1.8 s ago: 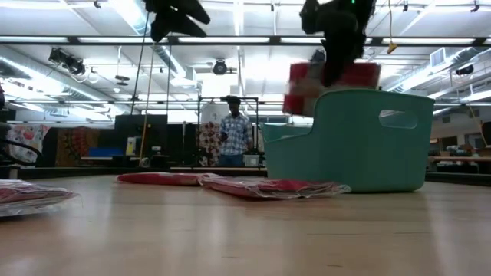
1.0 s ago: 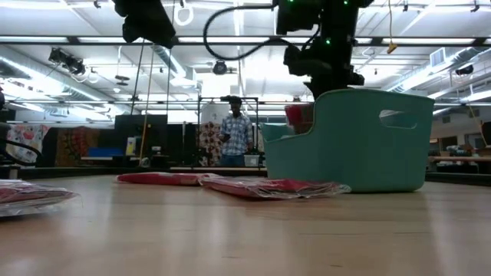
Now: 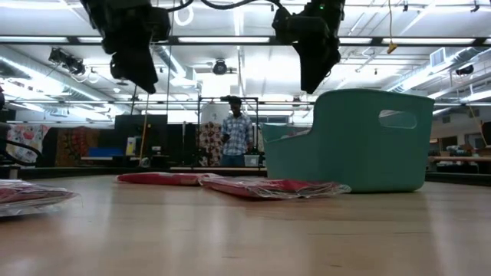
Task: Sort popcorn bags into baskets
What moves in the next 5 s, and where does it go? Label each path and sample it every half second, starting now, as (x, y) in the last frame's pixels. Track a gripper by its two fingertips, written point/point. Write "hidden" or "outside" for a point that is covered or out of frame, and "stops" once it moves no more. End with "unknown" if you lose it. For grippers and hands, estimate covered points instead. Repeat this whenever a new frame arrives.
red popcorn bag: (170, 179) (170, 179) (170, 179) (170, 179) (170, 179) (171, 179) (173, 178) (168, 166) (163, 129) (203, 77) (236, 45)
robot's left gripper: (155, 93)/(158, 84) (173, 81)/(176, 70) (174, 92)/(176, 85) (174, 127)/(170, 127) (170, 140)/(162, 144) (163, 163)/(151, 167) (157, 183)/(148, 188) (139, 178)/(139, 178) (142, 118)/(142, 118) (190, 51)/(190, 51) (225, 14)/(225, 13)
robot's right gripper: (303, 90)/(309, 93) (293, 99)/(296, 102) (304, 90)/(306, 94) (314, 52)/(317, 56) (316, 47)/(320, 52) (316, 48)/(320, 53) (316, 47)/(320, 53) (312, 47)/(316, 53) (294, 45)/(295, 55) (271, 38)/(268, 54) (261, 25)/(259, 37)

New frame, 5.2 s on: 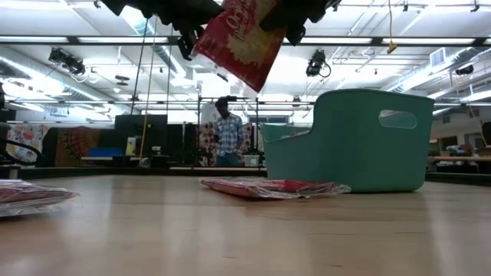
red popcorn bag: (242, 38) (271, 52) (314, 74) (347, 90) (352, 105) (339, 136) stops
robot's left gripper: (225, 14)/(225, 13) (224, 50)/(225, 34) (206, 71)/(210, 54) (208, 68)/(211, 51) (209, 61)/(211, 42) (200, 60)/(197, 40) (71, 58)/(29, 20) outside outside outside outside
robot's right gripper: (261, 27)/(259, 33) (278, 42)/(277, 43) (322, 66)/(321, 67) (352, 81)/(351, 81) (348, 96)/(345, 100) (345, 101)/(341, 107) (339, 79)/(337, 88) (328, 53)/(327, 62) (328, 48)/(327, 59) (330, 43)/(329, 56) (330, 43)/(329, 56)

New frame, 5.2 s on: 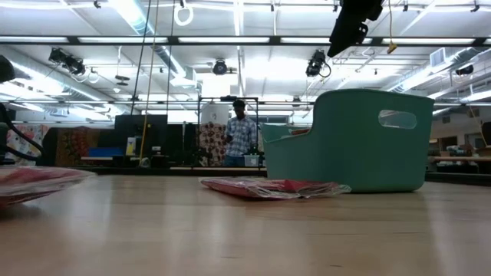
red popcorn bag: (27, 184) (40, 155) (116, 84) (202, 51) (247, 39) (269, 33) (290, 58) (316, 88) (343, 111) (350, 133) (350, 133)
robot's left gripper: outside outside (55, 79)/(53, 78) (194, 26)/(194, 25) (243, 6)/(243, 4) (254, 1)/outside (221, 46)/(226, 27) (209, 31)/(216, 13) (209, 29)/(215, 11) (224, 77)/(224, 68) (225, 142)/(209, 149)
robot's right gripper: (330, 43)/(329, 56) (314, 31)/(314, 45) (296, 28)/(291, 44) (297, 6)/(284, 24) outside/(284, 8) (297, 0)/(290, 7) (310, 48)/(308, 48) (323, 71)/(322, 70) (352, 99)/(348, 98) (380, 70)/(370, 76) (375, 36)/(368, 46)

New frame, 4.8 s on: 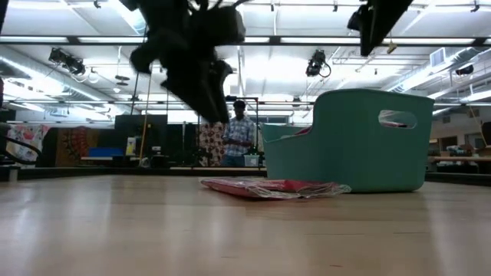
red popcorn bag: (273, 188) (273, 188) (274, 188) (268, 130) (262, 72) (264, 33) (278, 20) (306, 37) (320, 79) (342, 102) (350, 117)
robot's left gripper: (227, 121)/(219, 123) (231, 164)/(211, 177) (229, 181)/(210, 191) (216, 184)/(214, 185) (213, 80)/(212, 79) (241, 11)/(241, 10) outside (242, 13)/outside outside outside outside
robot's right gripper: (374, 49)/(366, 57) (380, 28)/(373, 40) (377, 27)/(370, 39) (373, 26)/(366, 37) (338, 3)/(331, 16) outside outside (319, 20)/(318, 20) (330, 69)/(329, 68) (354, 87)/(350, 88) (372, 66)/(365, 70)

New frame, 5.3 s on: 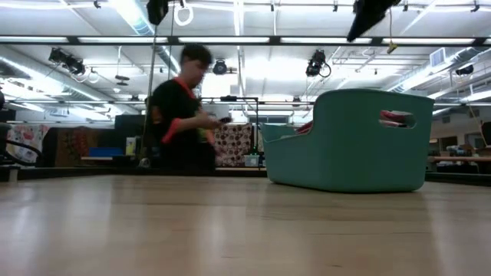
robot's left gripper: outside outside outside (129, 20)/(129, 18) (133, 45)/(133, 44) (134, 55)/(134, 54) (135, 68)/(135, 67) (136, 81)/(136, 80) (136, 77)/(136, 76) stops
robot's right gripper: (352, 38)/(349, 44) outside/(349, 2) outside/(359, 1) (373, 24)/(374, 38) (380, 54)/(382, 67) (388, 54)/(388, 66) (380, 79)/(381, 91) (380, 92)/(381, 102) stops

